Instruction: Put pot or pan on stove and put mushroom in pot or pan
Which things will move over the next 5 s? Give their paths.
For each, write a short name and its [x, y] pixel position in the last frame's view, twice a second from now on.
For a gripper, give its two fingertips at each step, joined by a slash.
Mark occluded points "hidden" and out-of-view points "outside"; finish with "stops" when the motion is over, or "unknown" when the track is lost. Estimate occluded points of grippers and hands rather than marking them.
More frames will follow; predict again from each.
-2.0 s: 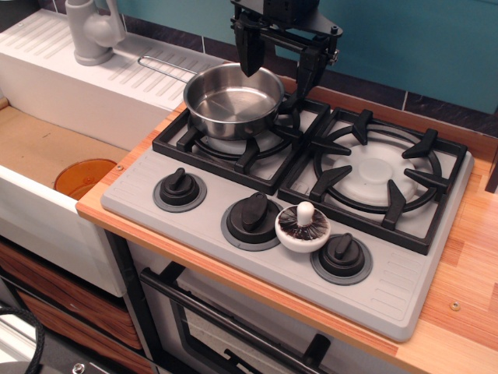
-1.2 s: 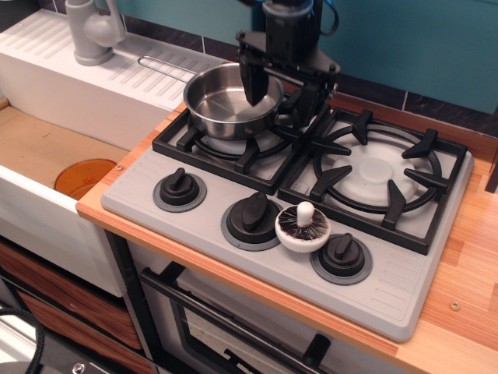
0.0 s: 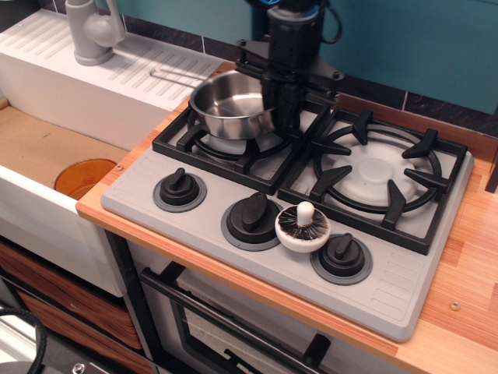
small steel saucepan: [237, 104] [290, 102] [349, 111] [365, 135] [375, 150] stops
white toy mushroom: [303, 228] [303, 228] [303, 228] [303, 227] [304, 226] [305, 225] [305, 225] [305, 225] [305, 225] [305, 223] [303, 215]
black robot gripper: [270, 118]/[283, 129] [332, 119]/[345, 129] [398, 132]/[412, 143] [402, 147]/[426, 159] [389, 147]/[429, 165] [353, 125]/[417, 155] [300, 117]/[365, 146] [308, 128]/[372, 159] [296, 166]/[366, 198] [276, 189]/[341, 222] [261, 206]/[322, 237]

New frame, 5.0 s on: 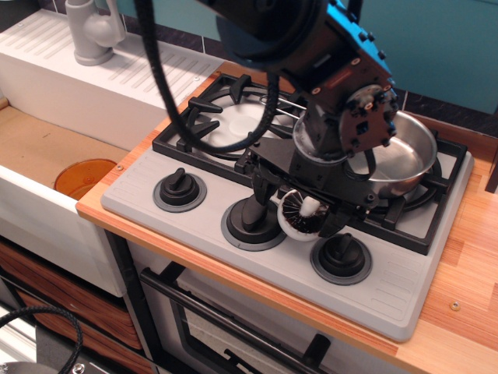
white toy mushroom: [303, 215] [303, 215] [307, 218] [307, 222] [307, 222] [307, 221] [307, 216] [313, 207] [341, 162] [362, 125] [368, 126]
black robot gripper: [261, 206]/[322, 237] [271, 210]/[315, 231] [273, 210]/[314, 231] [270, 199]/[314, 220] [270, 193]/[325, 219] [270, 193]/[335, 223] [273, 213]/[333, 239] [280, 205]/[339, 229] [306, 159]/[372, 181] [327, 123]/[391, 143] [322, 107]/[386, 126]

